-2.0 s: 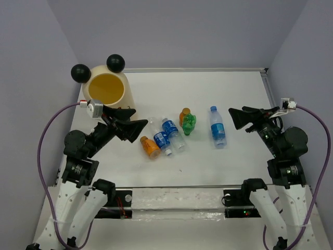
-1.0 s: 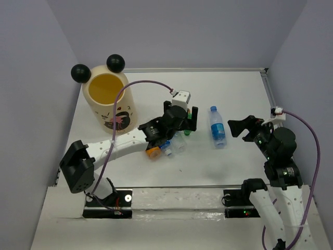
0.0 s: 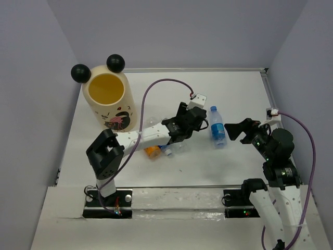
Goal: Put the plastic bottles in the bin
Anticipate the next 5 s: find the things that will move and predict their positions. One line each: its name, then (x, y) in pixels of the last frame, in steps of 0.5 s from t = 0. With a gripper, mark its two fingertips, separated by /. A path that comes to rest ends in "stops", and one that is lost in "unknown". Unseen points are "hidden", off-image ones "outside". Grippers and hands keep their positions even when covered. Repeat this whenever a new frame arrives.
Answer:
green plastic bottle: hidden (130, 92) hidden hidden hidden hidden (116, 104) (116, 104) (116, 104) hidden hidden
clear bottle with blue cap: (217, 128) (217, 128) (217, 128) (217, 128) (217, 128) (220, 121) (196, 119) (182, 124) (170, 120) (103, 89) (104, 87)
robot's left gripper: (184, 115)/(196, 119) (125, 88)/(142, 85) (89, 86)/(107, 79) (90, 82)/(112, 75) (105, 79)/(128, 75) (138, 89)/(157, 92) (165, 105)/(181, 109) (173, 104)/(183, 105) (160, 97)/(167, 97) (79, 74)/(89, 69) (81, 71)/(91, 66)
robot's right gripper: (225, 124)/(239, 125) (225, 124)/(239, 125) (222, 124)/(236, 125) (219, 126)/(233, 131) (212, 134)/(227, 138) (216, 132)/(222, 134) (194, 133)/(200, 131) (181, 142)/(186, 138) (179, 143)/(187, 134) (181, 144)/(189, 134) (180, 142)/(190, 133)

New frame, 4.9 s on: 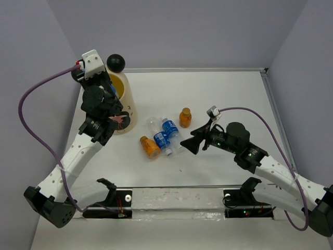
clear bottle with blue cap: (104, 87) hidden hidden (111, 101) (111, 101) hidden hidden (110, 101) stops
small orange bottle: (185, 118) (185, 118) (185, 118) (186, 117) hidden (109, 90) hidden (114, 99) (118, 100) hidden hidden
robot's left gripper: (81, 69)/(91, 65) (83, 77)/(105, 68) (96, 74)/(119, 71) (116, 119)/(134, 120) (94, 123)/(113, 118) (84, 132)/(99, 122) (91, 137)/(106, 128) (116, 137)/(132, 130) (133, 141)/(147, 133) (139, 143)/(152, 135) (137, 146)/(147, 141)
robot's right gripper: (180, 143)/(189, 133) (180, 125)/(196, 121) (178, 116)/(194, 113) (183, 110)/(190, 108) (163, 88)/(172, 85) (108, 84)/(117, 77) (97, 96)/(111, 81) (136, 93)/(150, 82) (170, 140)/(181, 133) (171, 146)/(183, 138) (171, 146)/(183, 138)

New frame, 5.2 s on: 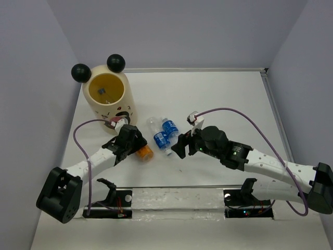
small orange bottle: (143, 149) (128, 129) (109, 93) (102, 85) (101, 85) (102, 87) hidden hidden hidden hidden hidden
blue-label bottle with white cap: (160, 136) (160, 136) (160, 136) (160, 136) (160, 136) (160, 136) (160, 136) (160, 136) (159, 137) (157, 138) (154, 144)
robot's left gripper: (135, 147)/(145, 141) (122, 125)/(133, 119) (91, 86)/(106, 78) (87, 81)/(102, 73) (92, 86)/(105, 80) (90, 87)/(104, 79) (87, 84)/(107, 74) (88, 80)/(109, 70) (108, 120)/(126, 114) (114, 136)/(131, 130) (128, 136)/(143, 129)
robot's right gripper: (171, 146)/(183, 138) (171, 146)/(183, 137) (169, 146)/(180, 137) (171, 147)/(181, 138) (170, 151)/(179, 141) (168, 154)/(178, 143) (164, 150)/(176, 140) (162, 144)/(175, 137) (156, 141)/(168, 134) (155, 145)/(164, 139) (154, 152)/(162, 146)

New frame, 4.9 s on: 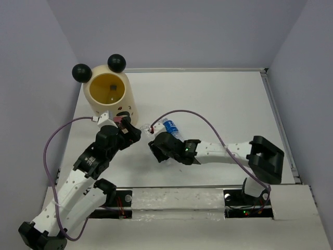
blue-label bottle with white cap: (155, 143) (151, 149) (148, 147) (119, 108) (106, 86) (103, 84) hidden hidden hidden (104, 97) (104, 97)
blue-label bottle with white cap: (173, 134) (173, 134) (173, 134) (173, 134) (173, 134) (173, 134) (173, 134) (173, 134) (173, 134) (168, 139) (167, 139)
robot's left gripper: (125, 138)/(140, 131) (136, 133)/(149, 126) (134, 129)/(143, 124) (96, 85)/(108, 78) (65, 71)/(80, 59) (74, 74)/(87, 64) (78, 76)/(92, 67) (78, 78)/(98, 65) (112, 91)/(131, 86) (146, 123)/(160, 120) (147, 123)/(162, 119)
robot's right gripper: (156, 152)/(163, 146) (152, 157)/(159, 150) (149, 160)/(160, 148) (160, 159)/(170, 144) (162, 156)/(174, 143) (171, 140)/(185, 132) (169, 131)/(185, 125) (171, 141)/(186, 135) (175, 141)/(181, 138) (171, 147)/(177, 143) (170, 151)/(176, 146)

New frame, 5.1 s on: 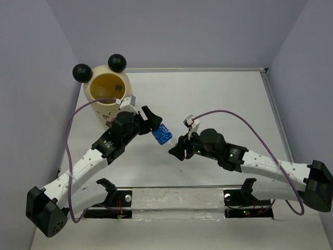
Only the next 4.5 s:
blue-label bottle with white cap: (167, 140) (165, 140) (155, 127) (133, 101) (107, 84) (107, 88) (107, 92) (111, 96) (112, 99) (113, 100)
robot's left gripper: (148, 122)/(161, 119) (154, 119)/(159, 117) (146, 117)/(152, 115) (103, 76)/(110, 72) (77, 65)/(86, 60) (80, 72)/(88, 66) (85, 75)/(93, 69) (85, 85)/(105, 73) (77, 71)/(100, 60) (101, 107)/(120, 109)
robot's right gripper: (169, 150)/(175, 145) (166, 154)/(176, 145) (167, 154)/(177, 142) (173, 154)/(182, 142) (174, 155)/(183, 142) (174, 155)/(184, 143) (173, 156)/(183, 143) (172, 158)/(181, 146) (173, 155)/(180, 146) (205, 132)/(219, 123)

